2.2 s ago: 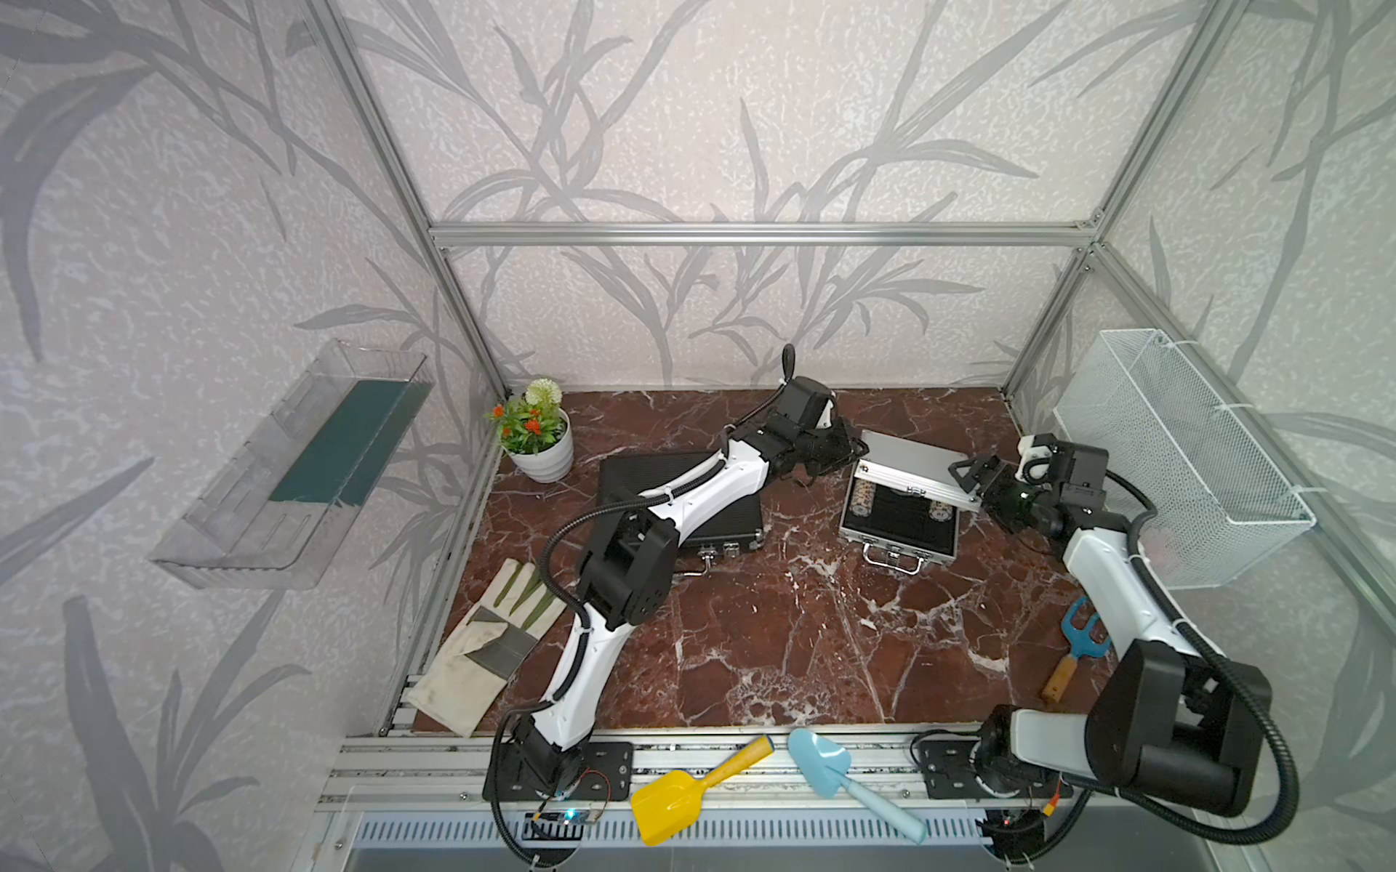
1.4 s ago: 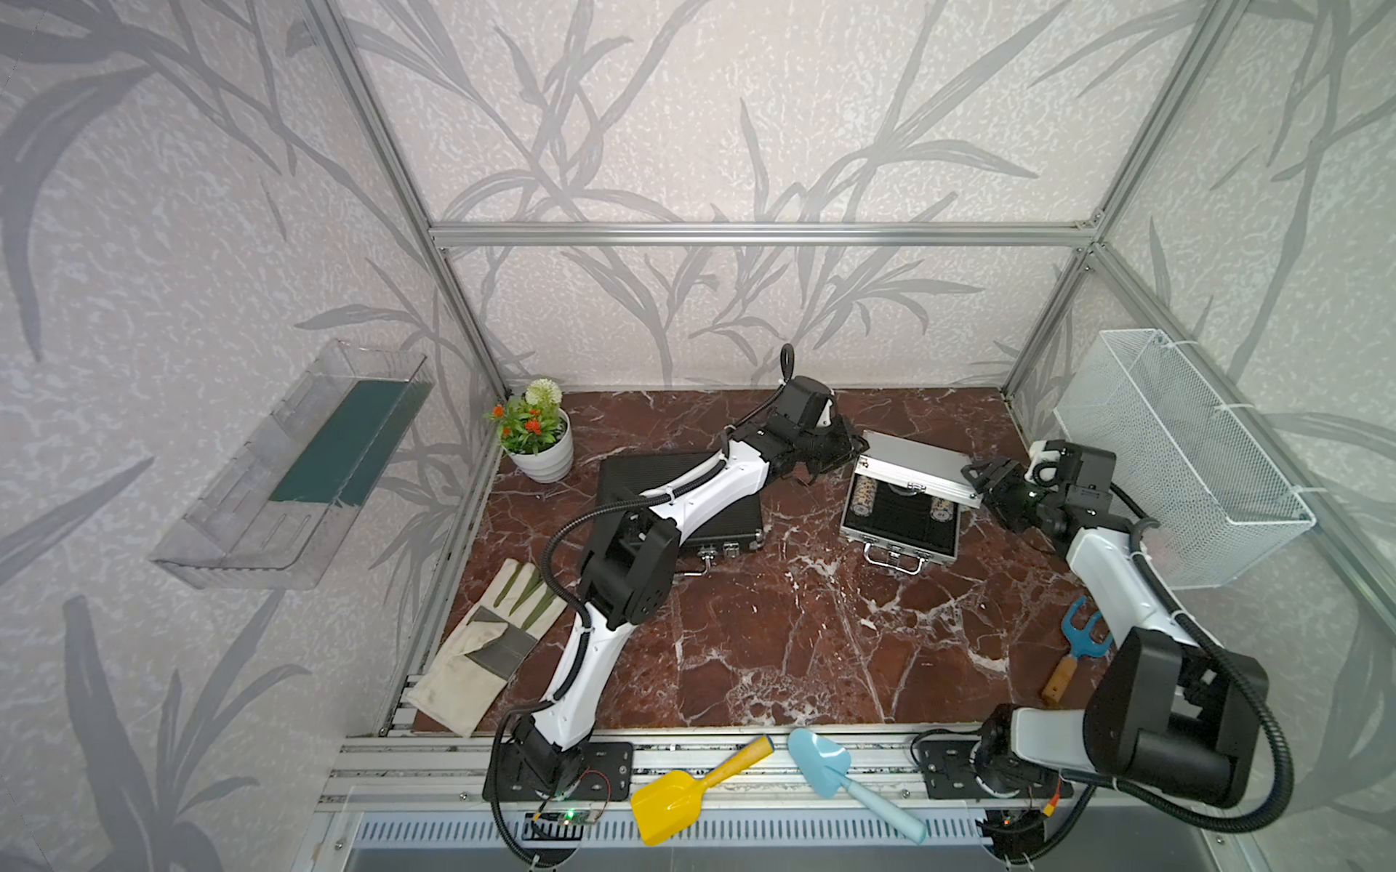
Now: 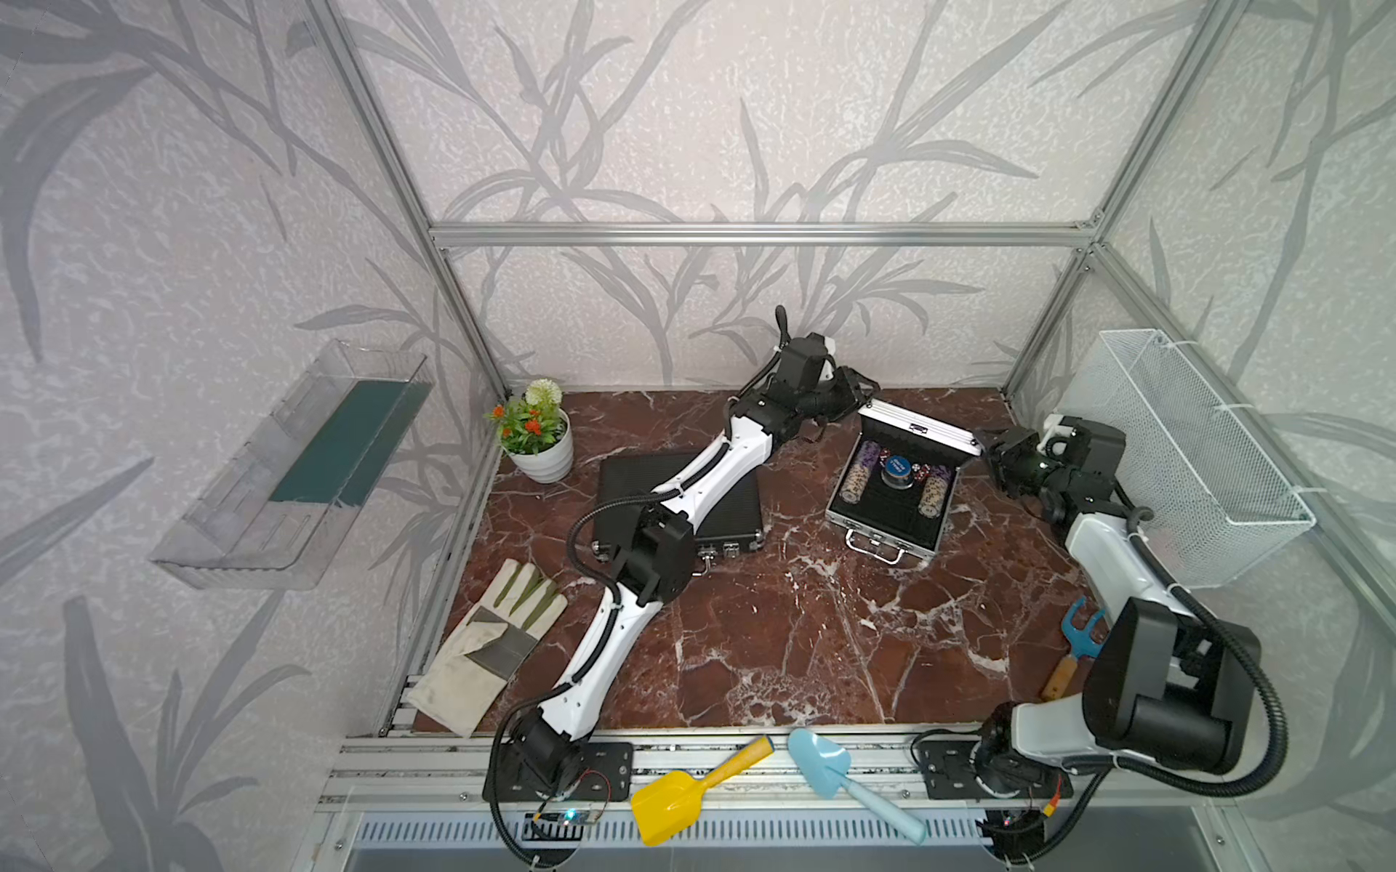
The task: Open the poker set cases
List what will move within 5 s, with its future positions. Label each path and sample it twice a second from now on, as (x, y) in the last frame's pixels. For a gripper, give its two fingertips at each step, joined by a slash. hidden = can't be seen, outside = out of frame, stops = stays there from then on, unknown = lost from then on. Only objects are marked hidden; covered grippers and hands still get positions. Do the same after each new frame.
small silver poker case: (901, 482) (900, 464) (892, 450) (885, 443) (878, 441) (875, 440) (875, 440) (875, 438) stops
left gripper: (879, 386)/(862, 410) (883, 358)/(868, 383) (871, 355)/(857, 379) (863, 354)/(850, 378) (857, 351)/(844, 375) (853, 350)/(839, 374) (848, 356)/(840, 379) (848, 358)/(846, 380) (857, 345)/(843, 369) (839, 353)/(840, 375) (831, 351)/(835, 375)
right gripper: (977, 436)/(984, 458) (977, 405)/(983, 426) (965, 381)/(969, 405) (957, 368)/(959, 394) (948, 362)/(950, 390) (941, 359)/(944, 387) (938, 357)/(942, 386) (937, 357)/(943, 387) (938, 379)/(947, 407) (944, 426)/(953, 455) (934, 469)/(953, 497)

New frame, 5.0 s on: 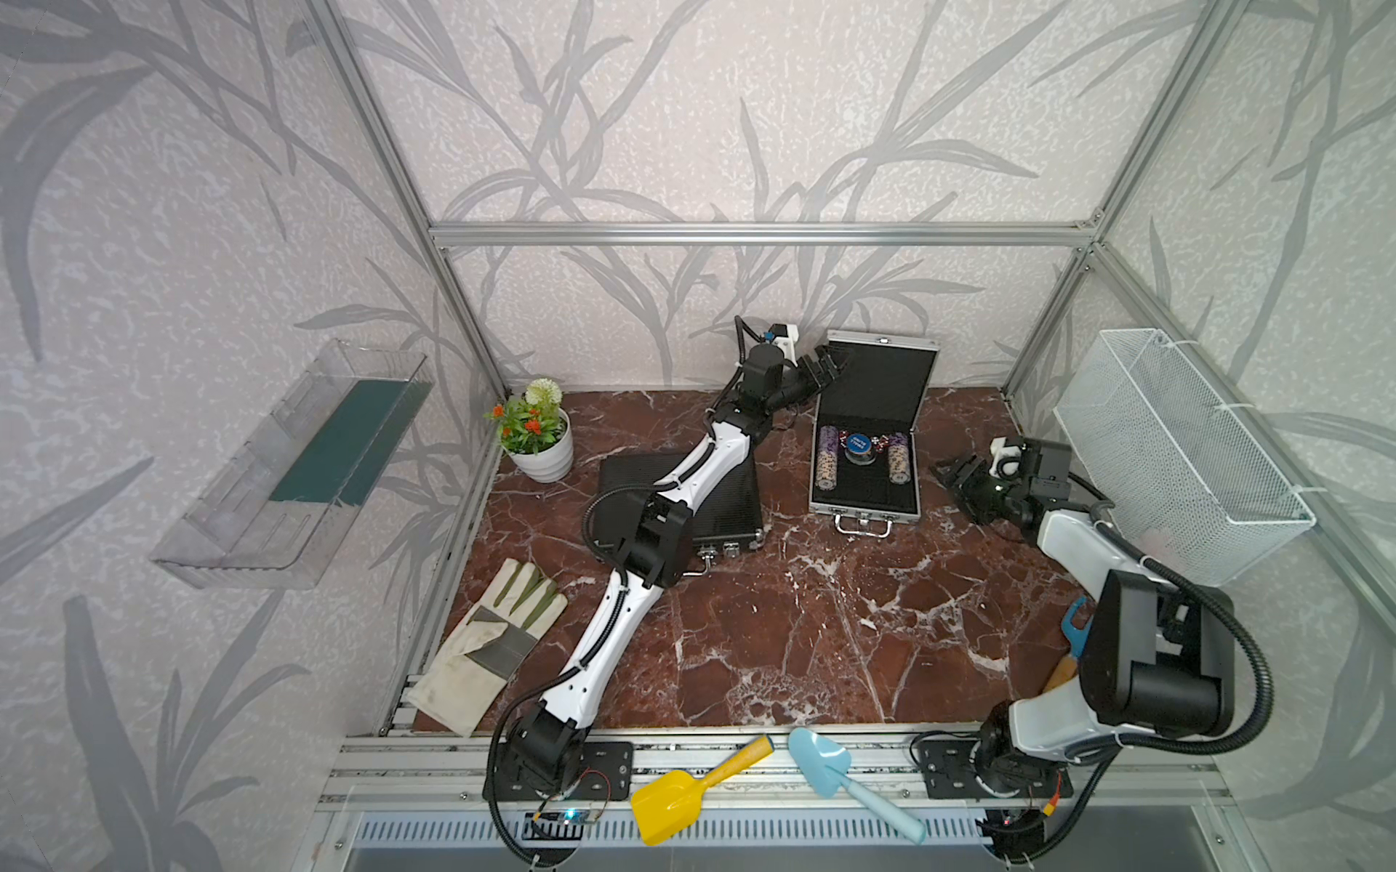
left gripper: (831, 351)/(835, 375) (828, 354)/(831, 378) (843, 347)/(832, 371) (773, 391)/(766, 413) (678, 448)/(681, 469) (609, 497)/(621, 517) (613, 518)/(627, 543) (619, 526)/(633, 555) (617, 517)/(630, 548) (610, 507)/(620, 536) (609, 504)/(618, 530)
right gripper: (934, 469)/(953, 497) (923, 477)/(941, 504) (912, 472)/(925, 500) (866, 482)/(873, 509) (810, 498)/(814, 525) (769, 511)/(769, 537) (764, 511)/(764, 538) (760, 507)/(760, 535) stops

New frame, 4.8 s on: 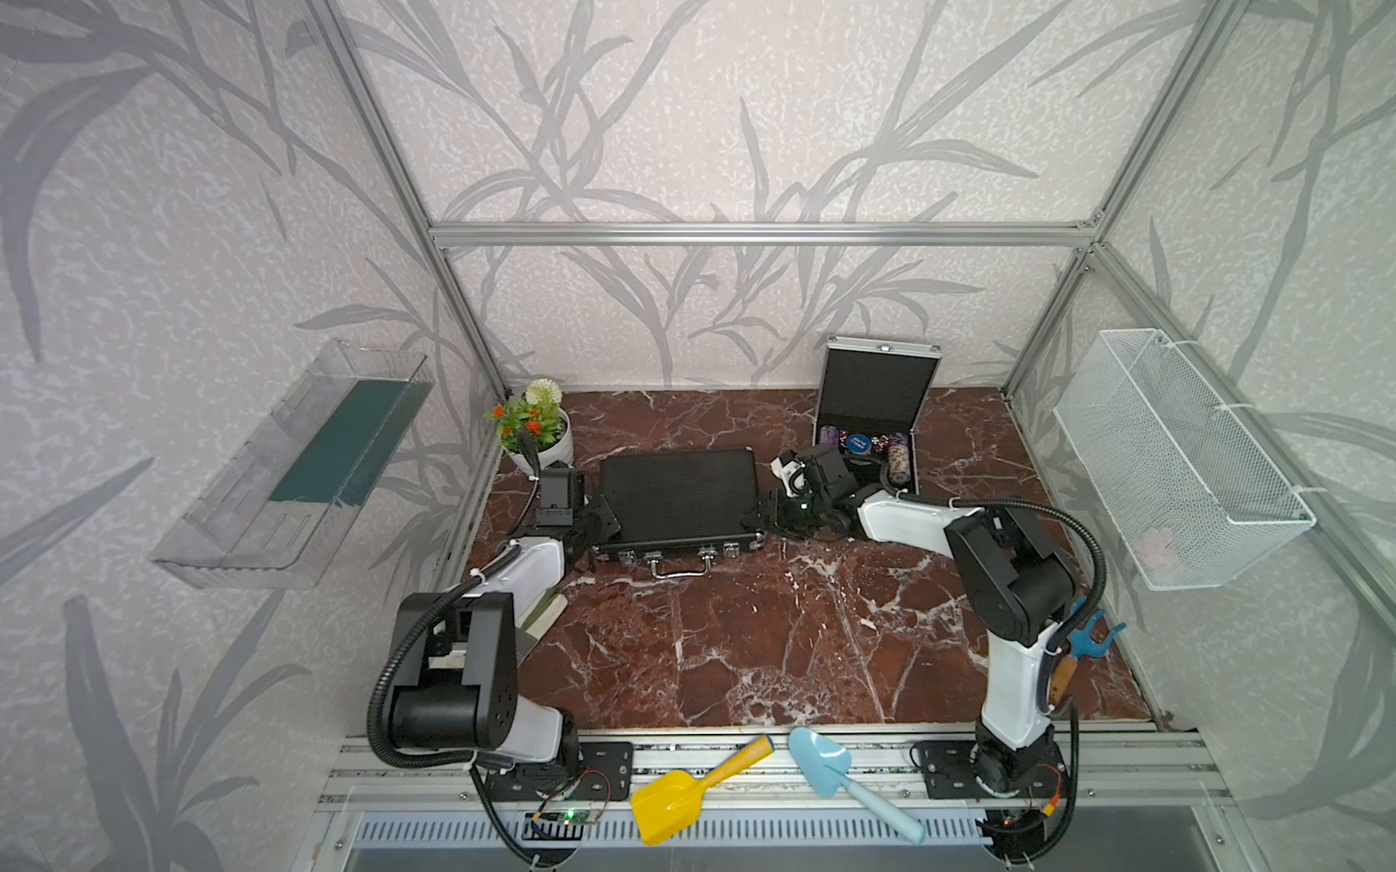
left gripper: (609, 506)/(617, 532) (609, 502)/(620, 528) (610, 503)/(623, 529) (611, 504)/(624, 530) (613, 504)/(626, 530) (613, 504)/(626, 531) (613, 508)/(626, 534) (613, 512)/(626, 538) (615, 520)/(628, 546) (617, 521)/(632, 549) (625, 524)/(639, 551)
right gripper: (750, 504)/(753, 530) (753, 500)/(755, 524) (757, 478)/(761, 500) (759, 466)/(765, 488) (766, 475)/(770, 499) (768, 483)/(770, 507) (768, 487)/(770, 511) (768, 490)/(770, 514) (768, 494)/(770, 518) (763, 504)/(763, 529) (753, 523)/(748, 548)

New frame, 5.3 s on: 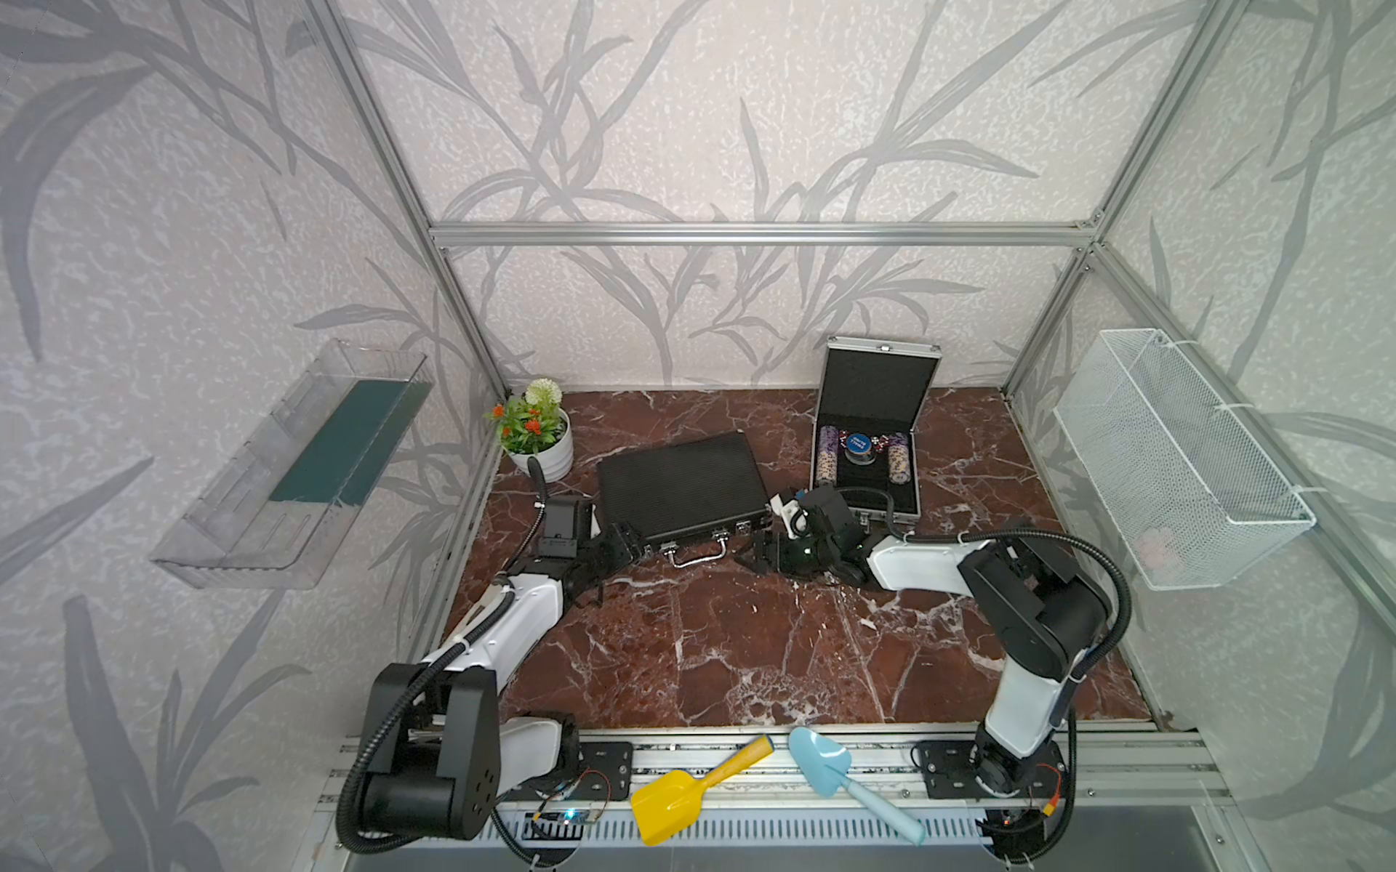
right gripper: (746, 536)/(737, 560) (741, 523)/(732, 544) (745, 518)/(737, 537) (748, 517)/(739, 536) (748, 517)/(739, 536) (750, 516)/(741, 536) (753, 514)/(744, 536) (753, 518)/(744, 538) (748, 520)/(741, 540) (741, 511)/(738, 532) (733, 499)/(737, 521)

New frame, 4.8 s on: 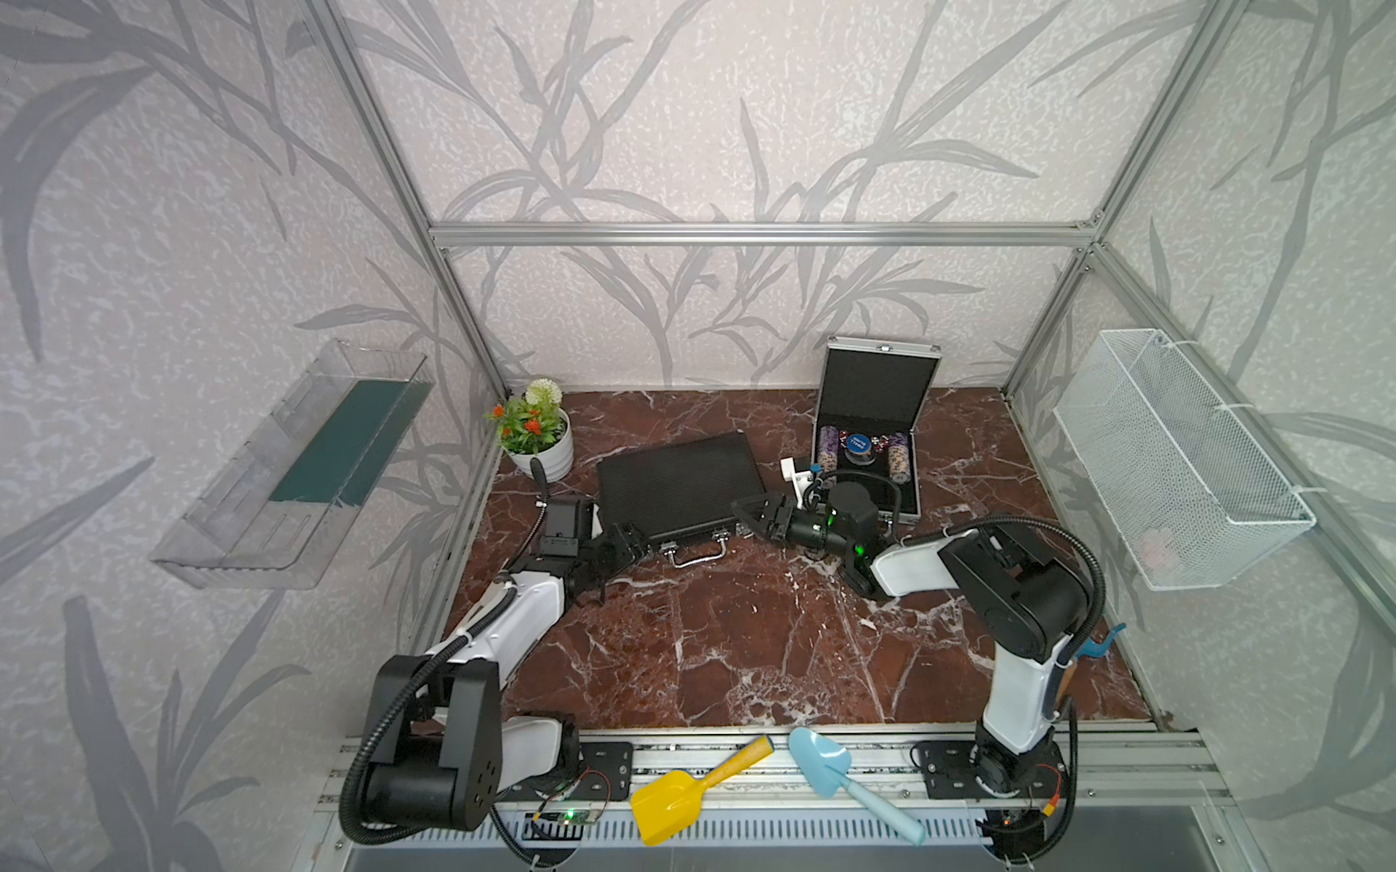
left gripper: (635, 525)/(648, 552) (632, 535)/(644, 562) (639, 543)/(651, 570) (646, 541)/(656, 567) (644, 543)/(655, 570) (643, 545)/(654, 573) stops
right gripper: (737, 504)/(737, 525) (753, 496)/(752, 520) (767, 493)/(763, 520) stops

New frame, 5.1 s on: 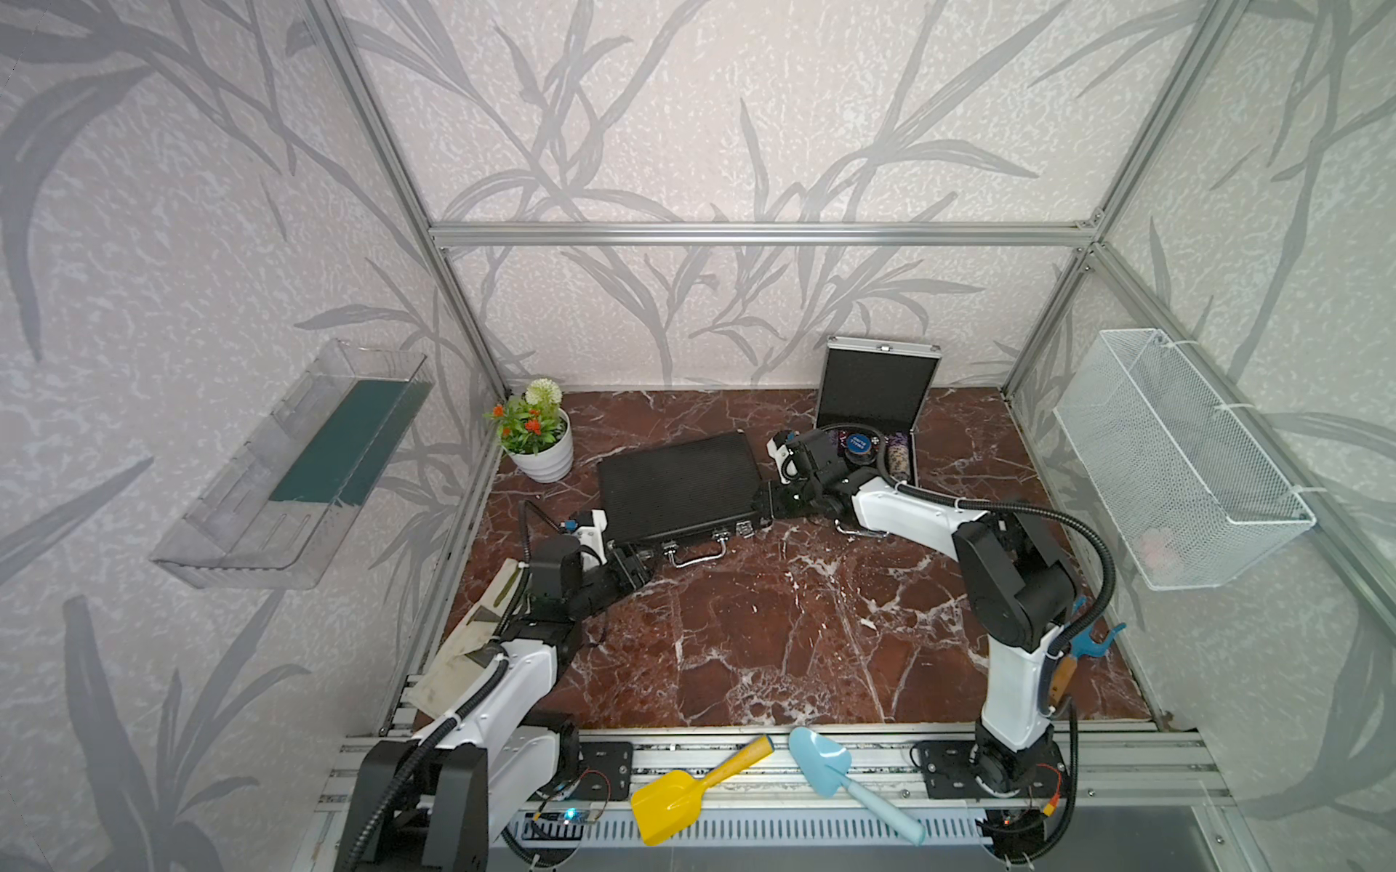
left gripper: (637, 554)/(650, 580) (633, 546)/(648, 574) (629, 542)/(642, 567) (621, 533)/(635, 558) (614, 522)/(629, 549) (613, 519)/(626, 545) (611, 496)/(625, 522) (616, 458)/(631, 485) (623, 427)/(637, 453) (626, 406)/(637, 432) (628, 388)/(637, 414)
right gripper: (761, 488)/(763, 517) (761, 488)/(763, 517) (759, 489)/(761, 517) (759, 490)/(760, 517) (765, 490)/(767, 516) (769, 484)/(771, 510) (764, 461)/(768, 486) (739, 426)/(741, 451) (720, 401)/(720, 427) (727, 394)/(727, 419) (742, 392)/(742, 416)

